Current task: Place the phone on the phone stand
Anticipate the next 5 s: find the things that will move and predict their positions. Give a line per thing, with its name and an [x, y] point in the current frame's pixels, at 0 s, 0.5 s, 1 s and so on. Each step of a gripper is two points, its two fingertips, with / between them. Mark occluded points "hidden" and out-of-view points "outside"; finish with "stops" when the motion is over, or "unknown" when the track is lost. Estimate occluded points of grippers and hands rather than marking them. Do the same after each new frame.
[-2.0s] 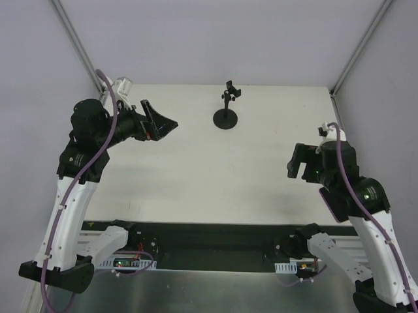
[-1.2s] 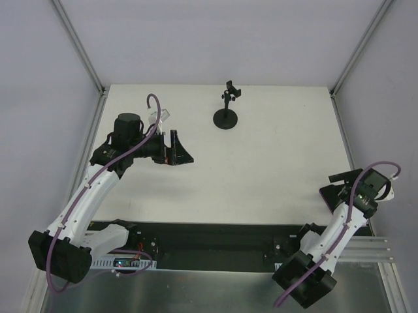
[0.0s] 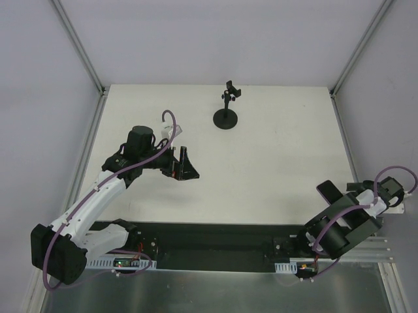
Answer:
black phone with purple case: [332, 198] [324, 189] [313, 184] [301, 180] [295, 181] [288, 184] [281, 186] [276, 189] [276, 189] [262, 179] [258, 176]
robot's left gripper: [186, 168]/[199, 174] [186, 168]/[199, 174] [184, 168]/[198, 175] [184, 168]/[198, 174] [184, 168]/[198, 174] [184, 169]/[198, 175] [184, 168]/[198, 175] [185, 170]/[199, 176] [202, 183]/[217, 188] [217, 167]/[231, 171] [249, 153]/[256, 173]
robot's right gripper: [349, 191]/[351, 213] [328, 185]/[340, 204] [292, 180]/[312, 192] [303, 158]/[320, 173] [291, 156]/[307, 170] [272, 167]/[290, 177] [268, 165]/[285, 174] [266, 175]/[286, 182] [287, 186]/[299, 205] [259, 147]/[277, 156] [291, 172]/[308, 186]

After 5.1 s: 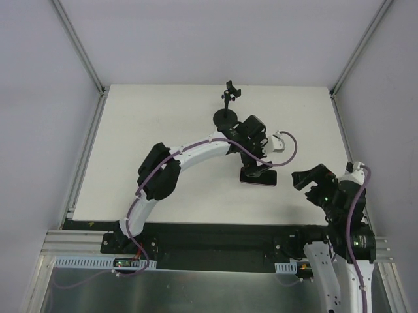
black phone with purple case: [258, 176] [258, 176] [258, 176] [259, 176] [256, 177] [249, 179] [243, 181] [243, 174] [243, 171] [242, 173] [247, 174]
robot's left gripper: [255, 155]/[259, 175] [255, 164]/[255, 183] [254, 167]/[256, 186] [258, 167]/[261, 187] [258, 171]/[261, 185] [256, 172]/[260, 186] [242, 176]/[249, 189] [242, 165]/[253, 177] [240, 161]/[252, 172] [240, 163]/[252, 175] [235, 159]/[253, 173]
robot's right gripper: [295, 173]/[312, 186] [293, 183]/[310, 195] [291, 184]/[309, 196] [290, 185]/[308, 198] [290, 187]/[308, 199] [289, 189]/[306, 203] [282, 188]/[298, 201] [270, 183]/[283, 194] [267, 167]/[277, 177] [253, 165]/[261, 170] [260, 164]/[260, 165]

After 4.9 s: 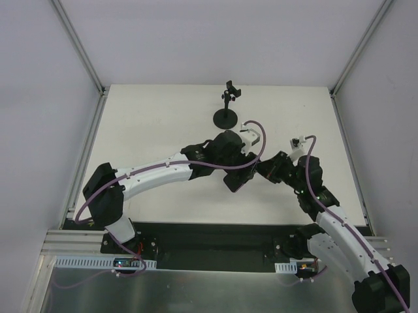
black phone with purple case: [242, 173] [263, 178] [267, 183] [268, 187] [268, 188] [264, 189] [256, 187] [244, 188] [230, 192] [226, 194] [223, 195]
black phone stand with round base: [227, 108] [227, 108] [227, 108] [226, 109] [221, 114] [216, 137] [216, 146] stops
robot's left gripper: [239, 163]/[253, 176] [211, 104]/[235, 100] [217, 91]/[239, 84] [223, 86]/[232, 83] [228, 91]/[229, 91] [226, 122]/[227, 122] [223, 120]/[229, 133] [213, 136]/[221, 146] [230, 163]/[233, 172] [232, 177]/[232, 183] [228, 184]/[228, 186]
robot's right gripper: [253, 165]/[253, 165] [272, 173]/[273, 174] [275, 179]/[276, 179] [275, 181]/[276, 181] [276, 182]/[277, 183] [271, 182]/[271, 182] [261, 178]/[262, 178] [250, 178]/[250, 178] [234, 181]/[235, 181] [232, 185]/[233, 184] [228, 185]/[228, 184]

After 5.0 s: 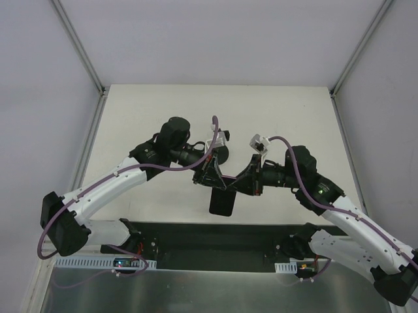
black phone with purple case: [223, 196] [223, 184] [223, 182] [222, 179] [217, 172] [204, 163] [191, 153] [191, 146] [201, 141] [219, 137] [227, 136]
robot's left gripper: [228, 184]/[228, 185] [224, 168]/[224, 169] [224, 168]/[224, 172] [224, 170]/[224, 170] [210, 149]/[211, 150] [182, 140]/[183, 140] [183, 141]/[184, 142] [187, 138]/[188, 138] [199, 132]/[200, 133] [223, 126]/[224, 127] [230, 126]/[230, 127]
robot's right gripper: [228, 185]/[228, 183] [222, 191]/[227, 181] [223, 191]/[223, 190] [223, 192]/[223, 192] [226, 174]/[239, 167] [225, 139]/[241, 136] [225, 139]/[236, 137] [223, 136]/[229, 134] [225, 135]/[225, 135] stops

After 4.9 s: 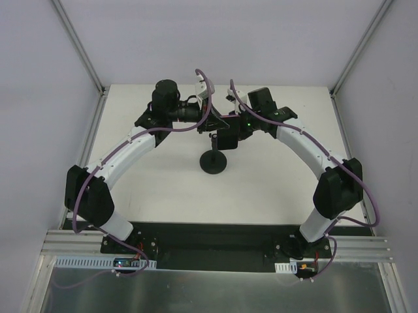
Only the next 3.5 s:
black phone with purple case: [227, 133] [228, 143] [232, 143] [225, 138] [221, 132] [191, 123] [144, 112] [120, 106]
black phone stand with round base: [215, 153] [212, 155] [210, 158] [215, 151] [216, 148] [189, 139] [146, 127] [123, 122]
robot's left gripper: [230, 123]/[230, 124] [230, 134]/[230, 136] [235, 133]/[234, 133] [224, 128]/[225, 129] [218, 127]/[220, 127] [188, 117]/[190, 117] [135, 100]/[137, 100] [106, 97]/[128, 97]
robot's right gripper: [228, 137]/[228, 137] [229, 136]/[229, 136] [226, 138]/[226, 138] [229, 135]/[229, 135] [229, 143]/[229, 143] [237, 184]/[256, 182] [240, 194]/[257, 190] [242, 196]/[261, 190]

